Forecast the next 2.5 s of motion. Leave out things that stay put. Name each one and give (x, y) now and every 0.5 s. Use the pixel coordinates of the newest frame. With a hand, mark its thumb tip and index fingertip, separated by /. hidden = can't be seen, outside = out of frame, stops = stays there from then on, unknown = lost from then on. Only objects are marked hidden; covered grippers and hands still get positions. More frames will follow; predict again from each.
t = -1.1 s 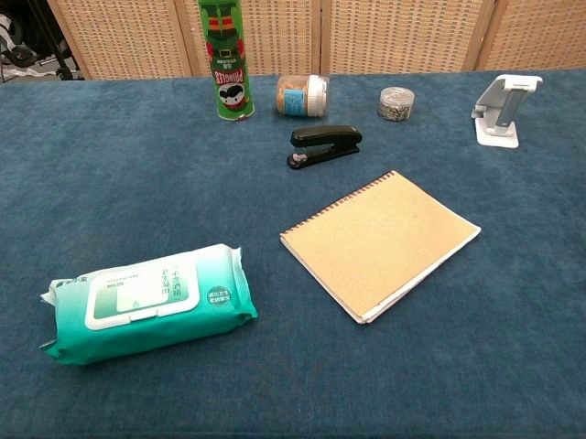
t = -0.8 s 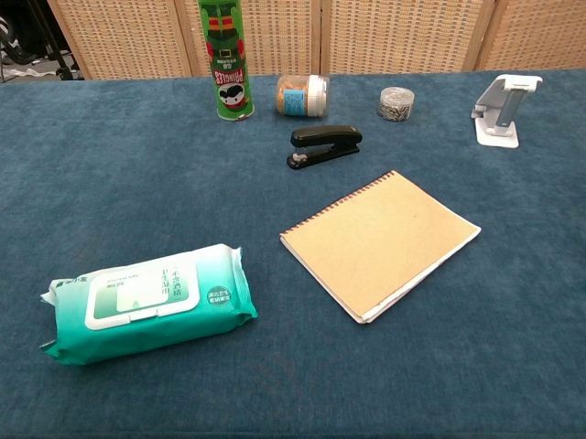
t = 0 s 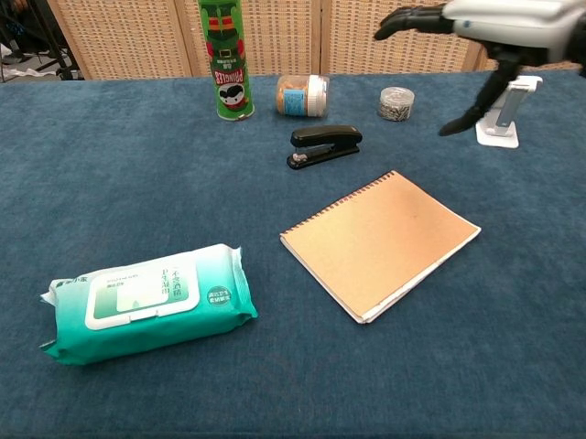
black stapler: (324, 146) (324, 146) (325, 143) (332, 131) (363, 150) (401, 198)
five-fingered robot hand: (441, 133)/(376, 37) (333, 150)/(292, 89) (325, 163)/(303, 130) (331, 139)/(314, 119) (359, 161)/(343, 146) (398, 213)/(381, 199)

